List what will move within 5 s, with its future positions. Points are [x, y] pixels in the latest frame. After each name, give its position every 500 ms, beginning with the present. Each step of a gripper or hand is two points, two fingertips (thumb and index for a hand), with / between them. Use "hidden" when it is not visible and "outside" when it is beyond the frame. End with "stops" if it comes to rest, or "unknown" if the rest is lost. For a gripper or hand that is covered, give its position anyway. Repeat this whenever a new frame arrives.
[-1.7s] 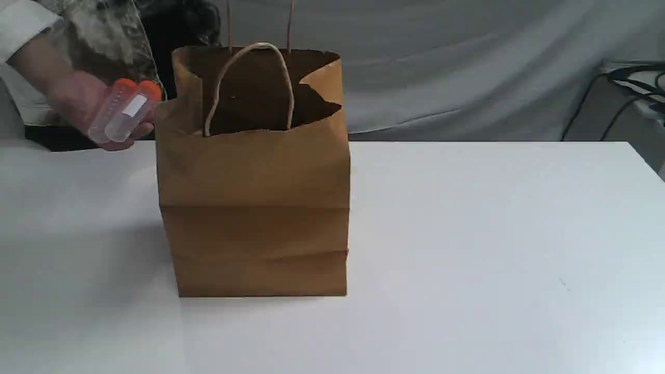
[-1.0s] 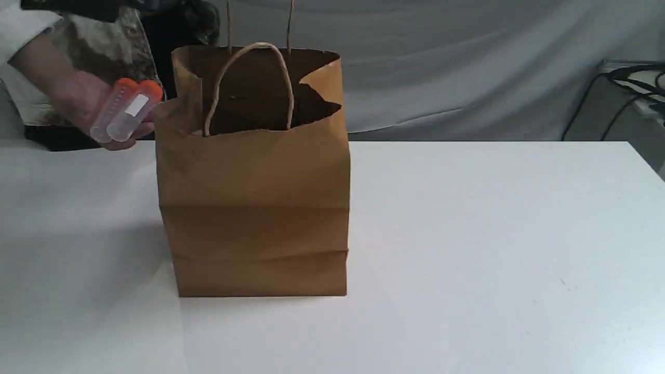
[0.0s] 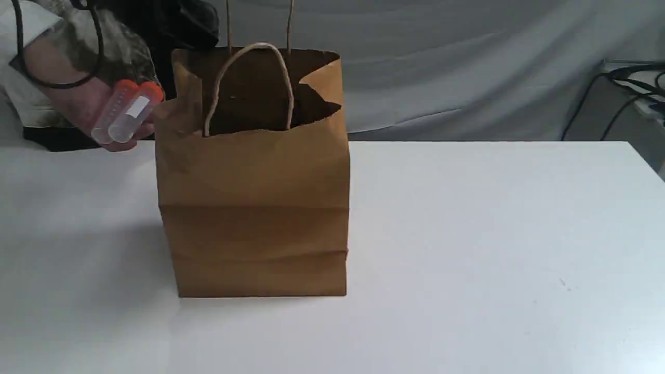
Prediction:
brown paper bag: [256, 172] [254, 172] [252, 171] [253, 171] [254, 170] [255, 169] [255, 169] [255, 169] [261, 170] [264, 171] [264, 197]
left gripper: [216, 41]/[197, 55] [214, 52]/[200, 65] [211, 64]/[202, 74] [212, 66]/[204, 76] [214, 66]/[205, 76] [214, 66]/[206, 76] [210, 66]/[202, 76] [212, 66]/[205, 76] [218, 66]/[211, 76] [220, 66]/[214, 76] [225, 63]/[216, 78]
right gripper: outside outside outside outside outside outside [393, 44]/[406, 65] [286, 89]/[302, 70] [265, 97]/[288, 68] [270, 108]/[283, 98] [269, 78]/[273, 71]

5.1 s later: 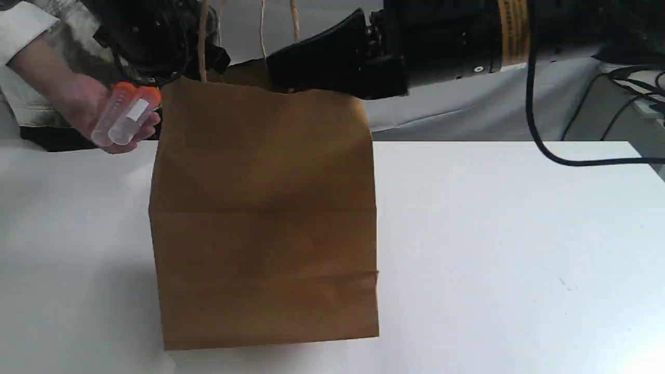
brown paper bag: [264, 204] [262, 191] [251, 198] [254, 165] [255, 144] [248, 161] [241, 168] stops
left gripper: [226, 62]/[216, 79] [215, 53]/[203, 68] [206, 62]/[193, 75] [214, 33]/[202, 43] [224, 13]/[212, 23] [237, 18]/[226, 30] [246, 15]/[239, 28] outside outside outside outside
right gripper: [268, 70]/[271, 62] [263, 21]/[270, 37] [263, 34]/[268, 51] [274, 23]/[278, 33] [283, 27]/[287, 31] [279, 56]/[285, 56] [273, 62]/[279, 57] outside outside outside outside
hand on the left: [116, 95]/[159, 117] outside outside outside [122, 135]/[122, 150] stops

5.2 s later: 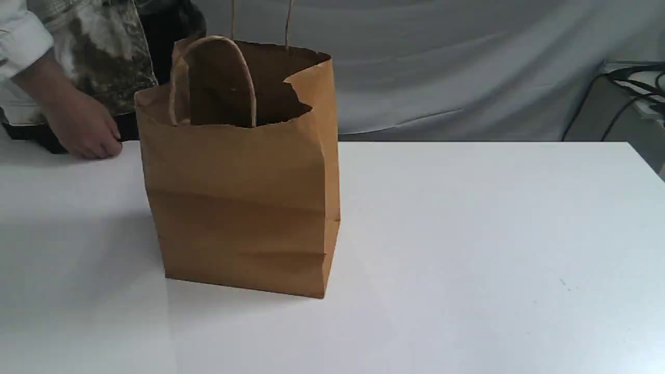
hand on the left: [120, 138]/[120, 152] [120, 138]/[120, 153] [120, 138]/[122, 152] [116, 136]/[118, 149] [110, 136]/[113, 150] [108, 137]/[110, 151] [107, 137]/[110, 151] [97, 138]/[98, 151] [47, 142]/[40, 153] [36, 122]/[28, 132] [37, 101]/[30, 112]

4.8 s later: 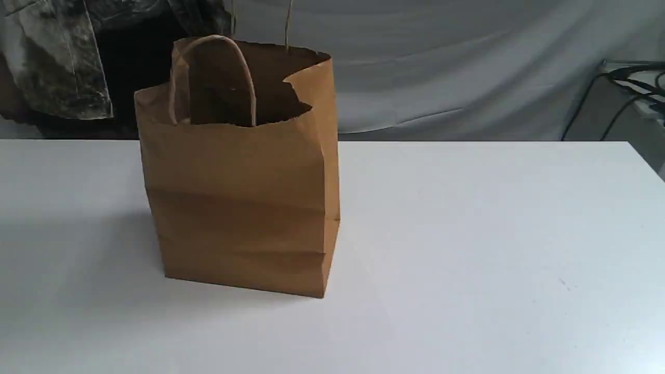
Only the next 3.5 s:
hand on the left: [29, 110]/[21, 119] [48, 88]/[44, 102] [44, 57]/[42, 71] outside outside outside outside outside

